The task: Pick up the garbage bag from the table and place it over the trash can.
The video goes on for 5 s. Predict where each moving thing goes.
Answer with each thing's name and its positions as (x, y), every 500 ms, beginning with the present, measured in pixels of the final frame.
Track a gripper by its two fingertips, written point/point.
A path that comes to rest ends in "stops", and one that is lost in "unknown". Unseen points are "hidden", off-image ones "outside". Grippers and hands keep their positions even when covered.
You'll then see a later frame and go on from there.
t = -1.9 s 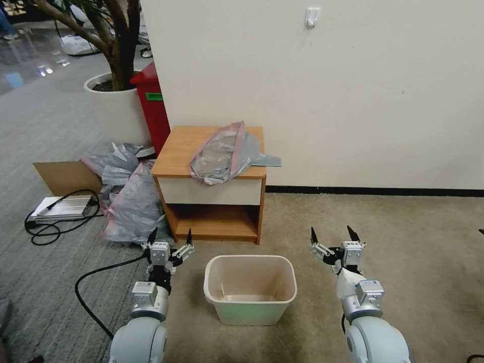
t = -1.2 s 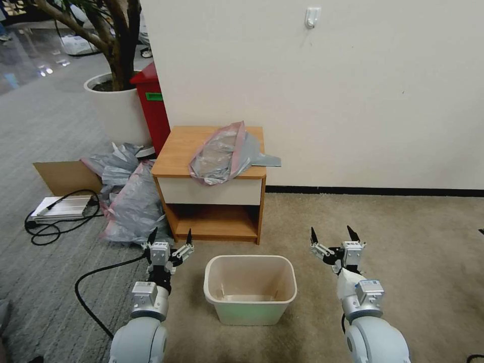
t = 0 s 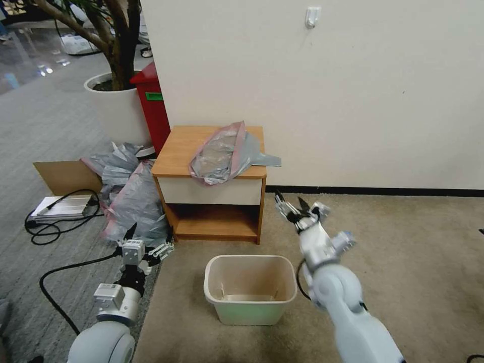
grey garbage bag with pink edge: (226, 154) (226, 154) (226, 154) (224, 157) (220, 164) (216, 171) (213, 226) (209, 257) (206, 268) (203, 277) (203, 278)
robot's left gripper: (138, 224)/(173, 226) (126, 228)/(162, 229) (126, 235)/(162, 236) (131, 240)/(167, 240) (131, 245)/(167, 244) (96, 235)/(135, 228) (96, 233)/(135, 226) (106, 235)/(143, 229) (124, 242)/(160, 238) (130, 241)/(166, 239) (152, 237)/(187, 240)
robot's right gripper: (300, 199)/(277, 190) (280, 177)/(267, 161) (273, 167)/(264, 154) (272, 159)/(270, 156) (274, 160)/(274, 160) (263, 172)/(263, 172) (258, 217)/(258, 217) (254, 252)/(254, 252) (249, 274)/(249, 274) (265, 268)/(254, 268) (289, 262)/(259, 260)

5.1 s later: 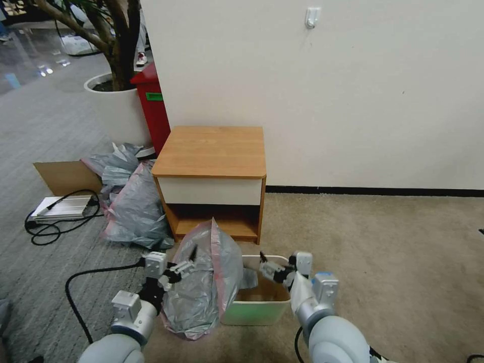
grey garbage bag with pink edge: (203, 278) (205, 278) (216, 280) (227, 278) (231, 277) (228, 274) (217, 268) (215, 266) (213, 264) stops
cream plastic trash can: (250, 290) (250, 290) (250, 290) (250, 290) (249, 290) (245, 286) (236, 276) (235, 272) (235, 268) stops
robot's left gripper: (163, 239)/(197, 244) (164, 265)/(198, 273) (179, 271)/(211, 278) (193, 271)/(223, 276) (205, 277)/(226, 280) (213, 280)/(219, 281) (200, 266)/(201, 267) (193, 256)/(195, 256) stops
robot's right gripper: (292, 256)/(261, 254) (312, 240)/(281, 235) (316, 240)/(284, 234) (310, 242)/(278, 237) (312, 244)/(280, 239) (313, 244)/(281, 239) (297, 241)/(264, 239) (247, 250)/(215, 273) (246, 249)/(221, 264) (241, 252)/(231, 257) (234, 254)/(234, 254)

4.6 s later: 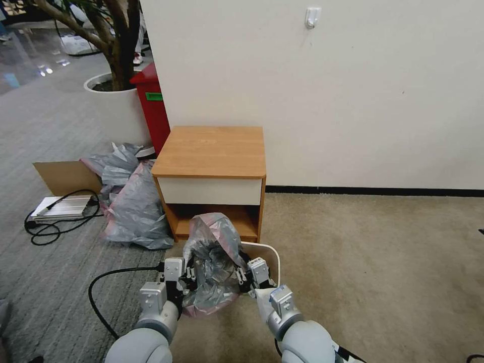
grey garbage bag with pink edge: (213, 264) (214, 261) (216, 258) (222, 256) (230, 255) (239, 254) (233, 250) (224, 244) (225, 241) (228, 242) (230, 244)
cream plastic trash can: (233, 269) (231, 269) (230, 268) (232, 265) (236, 261) (240, 257) (233, 252) (224, 245) (225, 243) (228, 243) (230, 245)
robot's left gripper: (192, 256)/(193, 256) (189, 257)/(191, 257) (189, 258)/(191, 258) (188, 250)/(189, 250) (189, 245)/(191, 245) (197, 247)/(198, 247) (189, 241)/(190, 241) (183, 246)/(185, 246) (187, 239)/(188, 239) (189, 240)/(190, 239) (191, 241)/(193, 241)
robot's right gripper: (239, 252)/(233, 255) (231, 254)/(231, 254) (241, 232)/(241, 232) (271, 223)/(271, 223) (287, 228)/(287, 229) (296, 233)/(285, 241) (319, 228)/(291, 243) (326, 214)/(294, 216) (270, 257)/(241, 254) (269, 260)/(241, 257) (264, 257)/(237, 250)

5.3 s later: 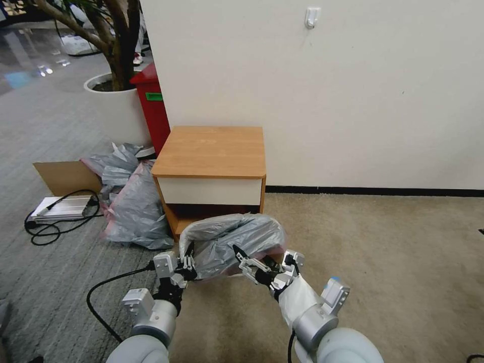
grey garbage bag with pink edge: (231, 245) (228, 238) (230, 241) (228, 240) (218, 235) (214, 232) (212, 229) (215, 234) (219, 241) (223, 244) (225, 245)
cream plastic trash can: (231, 246) (228, 240) (230, 242) (227, 240) (216, 234) (211, 231) (208, 227) (210, 230) (215, 235) (221, 237) (224, 237)
robot's left gripper: (192, 242)/(193, 242) (192, 242)/(193, 241) (195, 243)/(196, 242) (187, 240)/(189, 239) (177, 236)/(178, 236) (170, 234)/(171, 234) (169, 234)/(170, 233) (174, 237)/(175, 237) (181, 242)/(182, 241) (187, 240)/(187, 240) (187, 239)/(187, 239)
robot's right gripper: (261, 254)/(235, 248) (256, 240)/(237, 234) (245, 237)/(238, 235) (243, 238)/(243, 237) (241, 245)/(241, 245) (245, 249)/(245, 249) (247, 249)/(247, 249) (262, 251)/(250, 254) (283, 229)/(254, 233) (293, 218)/(279, 211) (279, 222)/(267, 223)

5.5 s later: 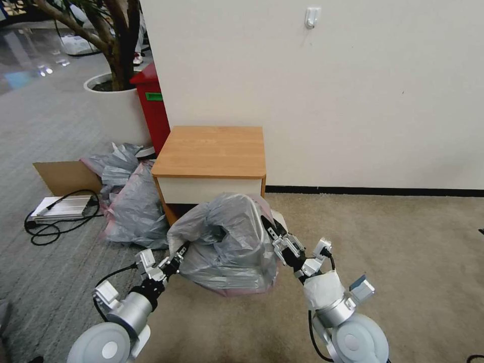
grey garbage bag with pink edge: (225, 245) (228, 247) (234, 244) (231, 241) (229, 238) (224, 246) (219, 263) (226, 269) (235, 275) (240, 278) (242, 283)
cream plastic trash can: (226, 237) (228, 239) (231, 238) (229, 237) (227, 236) (223, 245) (218, 262) (226, 269) (235, 275) (240, 279) (242, 284)
robot's left gripper: (189, 241)/(190, 241) (191, 242)/(192, 242) (198, 247)/(198, 246) (201, 246)/(202, 246) (199, 243)/(200, 242) (186, 246)/(186, 245) (177, 252)/(178, 252) (186, 253)/(187, 253) (197, 258)/(198, 258) (205, 262)/(206, 262) (196, 260)/(197, 260)
robot's right gripper: (270, 219)/(264, 219) (268, 218)/(268, 218) (272, 210)/(272, 210) (282, 217)/(282, 217) (288, 221)/(283, 221) (304, 216)/(285, 215) (275, 204)/(246, 230) (242, 248)/(235, 257) (235, 271)/(235, 271) (226, 270)/(226, 270) (237, 263)/(237, 263)

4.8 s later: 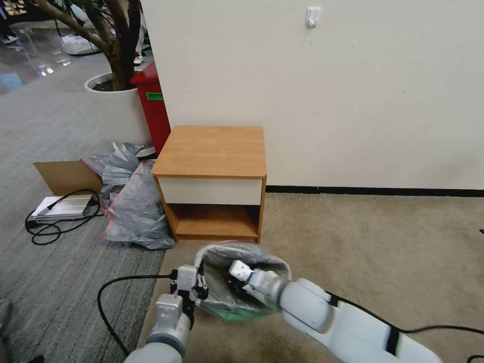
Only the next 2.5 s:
grey garbage bag with pink edge: (242, 280) (242, 288) (243, 297) (244, 301) (245, 298) (246, 295)
cream plastic trash can: (242, 281) (242, 289) (243, 297) (244, 302) (246, 298) (247, 295)
robot's left gripper: (203, 261)/(204, 261) (203, 273)/(204, 273) (205, 289)/(206, 289) (200, 287)/(212, 285) (185, 273)/(213, 272) (154, 236)/(189, 241)
robot's right gripper: (226, 269)/(226, 269) (254, 232)/(252, 233) (269, 231)/(249, 242) (274, 230)/(241, 249) (276, 226)/(243, 243) (314, 240)/(279, 243)

